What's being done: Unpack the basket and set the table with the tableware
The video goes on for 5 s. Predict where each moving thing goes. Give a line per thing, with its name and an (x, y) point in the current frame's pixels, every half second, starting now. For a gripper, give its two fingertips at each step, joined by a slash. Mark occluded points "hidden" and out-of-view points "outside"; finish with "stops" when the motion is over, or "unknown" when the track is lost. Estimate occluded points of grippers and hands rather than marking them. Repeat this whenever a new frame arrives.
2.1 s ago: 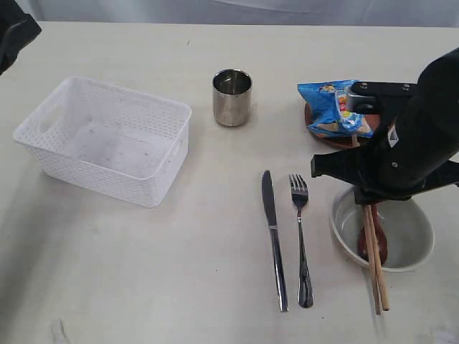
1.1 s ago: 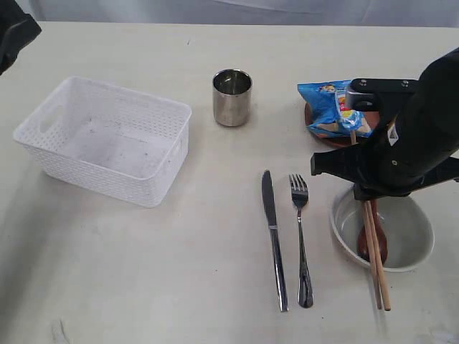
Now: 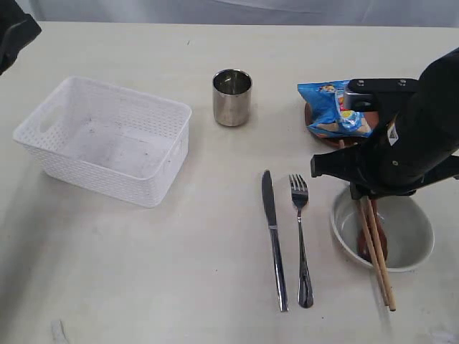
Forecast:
wooden chopstick: (364, 223) (342, 231) (324, 237) (324, 237) (324, 237) (324, 237) (324, 237) (324, 237) (324, 237) (320, 237) (325, 233)
wooden chopstick: (374, 226) (374, 226) (374, 226) (376, 226) (385, 223) (392, 223) stops
steel fork: (302, 241) (302, 241) (302, 241) (302, 241) (302, 241) (302, 241) (302, 241) (302, 241) (302, 241) (299, 241) (289, 240)
robot's right gripper: (354, 197)/(370, 198) (350, 199)/(378, 200) (359, 229)/(391, 226) (367, 227)/(396, 224) (381, 217)/(382, 217) (390, 219)/(390, 219) (378, 207)/(415, 200) (329, 310)/(356, 305) (318, 310)/(343, 308) (319, 302)/(342, 300) (325, 300)/(328, 299)

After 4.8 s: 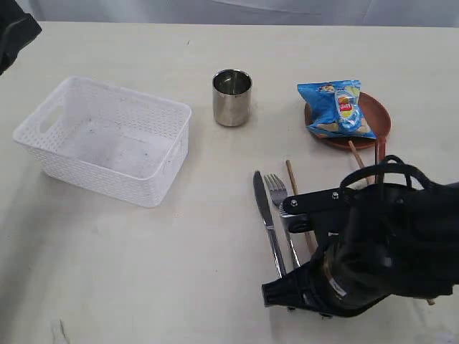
wooden chopstick: (308, 236) (351, 229) (387, 224) (382, 224) (379, 222) (378, 224) (378, 225) (379, 226) (379, 226) (384, 216) (380, 213)
robot's right gripper: (323, 302)/(326, 302) (382, 315)/(386, 314) (426, 309)/(429, 308) (418, 303)/(421, 302) (412, 296)/(415, 295) (412, 307)/(415, 306) (409, 296)/(412, 295) (410, 299)/(413, 299) (410, 299)/(413, 299) (412, 291)/(416, 291) (416, 285)/(419, 284)

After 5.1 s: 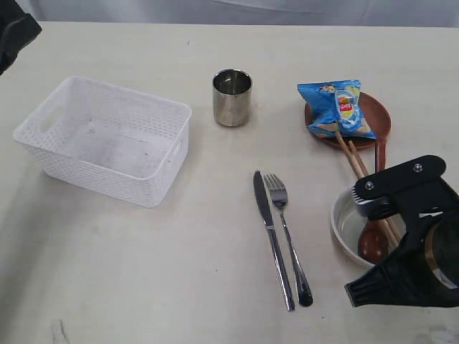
wooden chopstick: (379, 214) (377, 215) (383, 217) (383, 216) (379, 216) (375, 216) (375, 218) (376, 219) (381, 223) stops
robot's right gripper: (414, 285)/(417, 284) (410, 286)/(414, 285) (411, 290)/(415, 289) (412, 288)/(415, 288) (410, 288)/(413, 287) (405, 288)/(408, 287) (403, 290)/(406, 289) (403, 291)/(406, 290) (388, 294)/(424, 286) (388, 256)/(425, 247) (369, 256)/(410, 245)

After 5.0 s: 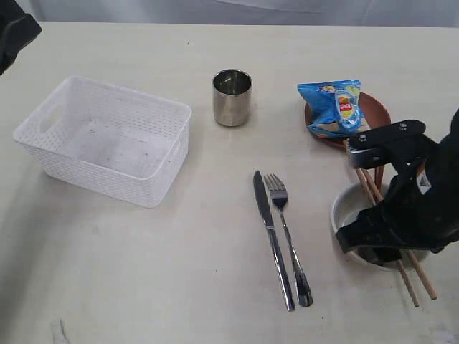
robot's left gripper: (28, 23)/(28, 23) (28, 23)/(28, 23) (28, 23)/(28, 23) (28, 23)/(28, 23) (28, 23)/(28, 23) (28, 24)/(28, 24) (34, 30)/(34, 30) outside outside outside outside
robot's right gripper: (368, 259)/(411, 247) (378, 253)/(418, 237) (381, 254)/(417, 239) (387, 251)/(410, 241) (382, 247)/(412, 235) (371, 218)/(421, 198) (445, 134)/(445, 134) outside outside stops

